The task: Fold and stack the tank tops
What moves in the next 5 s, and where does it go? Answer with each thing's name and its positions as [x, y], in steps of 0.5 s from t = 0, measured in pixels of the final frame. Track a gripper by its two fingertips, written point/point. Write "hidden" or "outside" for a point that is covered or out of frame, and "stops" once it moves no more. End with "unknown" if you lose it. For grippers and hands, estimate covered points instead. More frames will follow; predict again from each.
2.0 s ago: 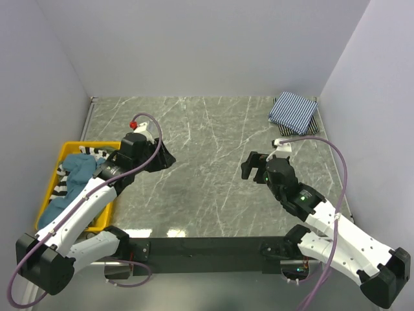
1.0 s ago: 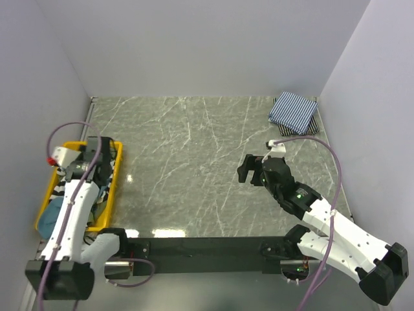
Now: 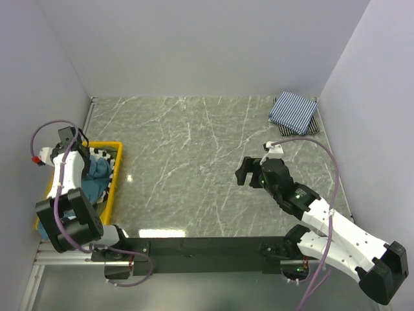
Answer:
teal tank top: [79, 192] [140, 187] [201, 181] [214, 180] [214, 180] [214, 180] [222, 171] [237, 168] [233, 171] [206, 150] [212, 136]
robot's left gripper: [84, 172]/[84, 172] [99, 104]/[99, 104] [183, 154]/[192, 150] [190, 187]/[195, 185] [220, 230]/[231, 232] [217, 226]/[228, 227] [213, 213]/[213, 213] [172, 145]/[172, 145] [162, 136]/[162, 136] [160, 98]/[160, 98] [156, 101]/[164, 92]
robot's right gripper: [237, 172]/[257, 172] [236, 167]/[256, 168] [238, 158]/[258, 161] [240, 190]/[257, 193] [240, 195]/[250, 198] [241, 197]/[246, 199] [250, 177]/[250, 177] [309, 119]/[309, 119] [309, 112]/[309, 112] [245, 100]/[245, 100] [240, 85]/[256, 89]

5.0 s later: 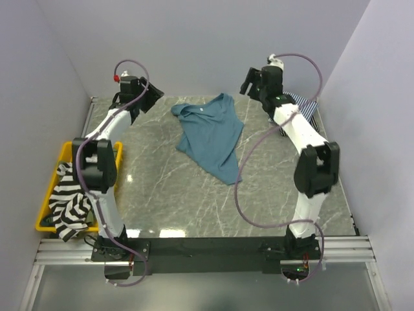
teal tank top: [212, 135] [212, 135] [212, 135] [212, 135] [213, 136] [212, 146] [210, 154] [211, 156] [212, 161] [210, 160] [209, 159]
robot's left gripper: [155, 102]/[163, 93] [174, 152]/[180, 149] [176, 143]/[182, 141] [176, 148]/[181, 146] [178, 138]/[178, 138] [172, 152]/[172, 152] [178, 160]/[178, 160] [188, 169]/[188, 169] [178, 174]/[179, 174] [177, 168]/[183, 164] [183, 197]/[191, 194]
robot's right gripper: [242, 87]/[257, 92] [247, 166]/[252, 168] [239, 177]/[243, 178] [237, 177]/[241, 179] [252, 162]/[252, 162] [269, 142]/[269, 142] [258, 156]/[258, 156] [266, 157]/[266, 157] [259, 156]/[259, 156] [262, 156]/[262, 156] [254, 155]/[260, 158]

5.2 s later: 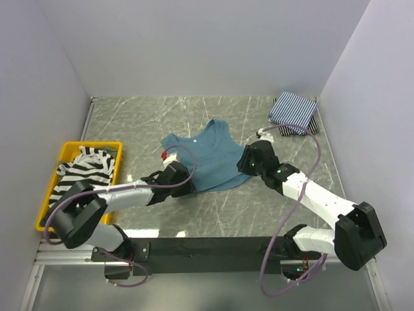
robot's left gripper: [186, 190]/[195, 187] [190, 172]/[192, 172] [191, 168]/[195, 166] [193, 167]/[197, 165] [192, 167]/[196, 165] [189, 179]/[194, 177] [190, 176]/[196, 173] [191, 178]/[196, 174] [192, 177]/[196, 174] [193, 178]/[197, 175] [194, 174]/[197, 172]
robot's right gripper: [238, 164]/[244, 165] [217, 183]/[223, 182] [189, 186]/[199, 182] [190, 177]/[200, 174] [203, 171]/[203, 171] [200, 174]/[200, 174] stops

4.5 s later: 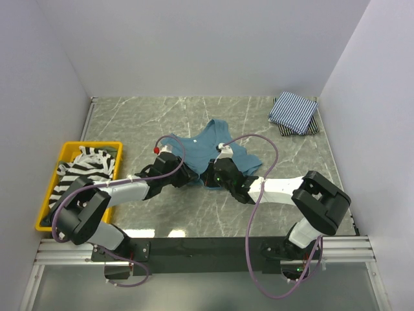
teal tank top: [212, 157] [212, 157] [212, 157] [212, 157] [209, 157] [203, 160] [201, 161] [201, 161] [201, 161] [201, 159] [201, 154]
robot's left gripper: [193, 178]/[197, 175] [194, 174]/[197, 172] [193, 177]/[198, 173] [196, 175]/[198, 173] [179, 171]/[179, 171] [152, 178]/[152, 178] [151, 180]/[151, 180] [152, 180]/[152, 180] [152, 179]/[152, 179] [153, 180]/[153, 180] [152, 167]/[152, 167]
robot's right gripper: [201, 176]/[201, 176] [202, 177]/[202, 177] [203, 176]/[203, 176] [203, 176]/[203, 176] [202, 183]/[209, 183] [247, 176]/[254, 179] [245, 181]/[250, 184] [239, 176]/[245, 180] [237, 172]/[243, 176] [237, 172]/[239, 173] [251, 148]/[251, 148]

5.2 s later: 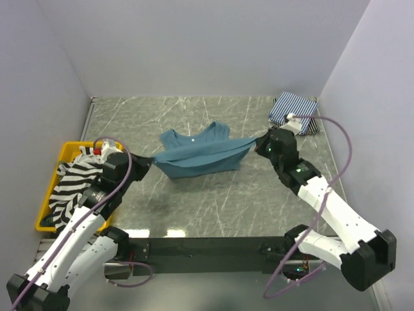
teal tank top: [201, 152] [211, 125] [226, 135] [199, 117] [208, 73] [208, 146] [208, 153] stops
robot's left gripper: [152, 159]/[152, 159] [143, 112]/[143, 112] [120, 93]/[120, 93] [150, 59]/[150, 59] [141, 72]/[141, 72] [167, 180]/[167, 180] [164, 189]/[165, 186] [155, 171]/[159, 165] [158, 126]/[164, 122] [162, 133]/[168, 129] [161, 139]/[168, 135]
robot's right gripper: [258, 139]/[258, 139] [285, 98]/[285, 98] [320, 62]/[320, 62] [255, 53]/[255, 53] [271, 61]/[271, 61] [260, 176]/[260, 176] [262, 178]/[267, 181] [227, 181]/[233, 182] [162, 188]/[167, 187] [159, 199]/[165, 196] [161, 197]/[165, 195]

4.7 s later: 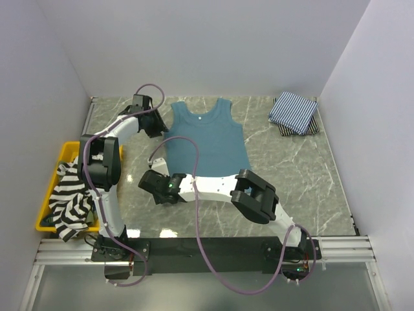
teal tank top: [208, 153] [207, 155] [207, 157] [208, 158] [208, 158] [208, 158] [207, 159] [206, 160] [198, 165] [193, 168] [192, 170]
robot's left gripper: [162, 134]/[168, 131] [159, 143]/[166, 138] [159, 153]/[166, 148] [161, 150]/[166, 146] [160, 151]/[165, 147] [160, 152]/[165, 148] [160, 152]/[164, 149] [161, 151]/[162, 150] [150, 155]/[150, 155] [146, 153]/[146, 153] [148, 152]/[148, 152]
robot's right gripper: [159, 197]/[166, 194] [164, 198]/[164, 198] [174, 215]/[174, 215] [171, 215]/[171, 215] [168, 209]/[173, 207] [168, 210]/[175, 207] [174, 210]/[174, 210] [173, 213]/[173, 213] [165, 220]/[165, 220] [157, 219]/[157, 219] [149, 223]/[149, 223]

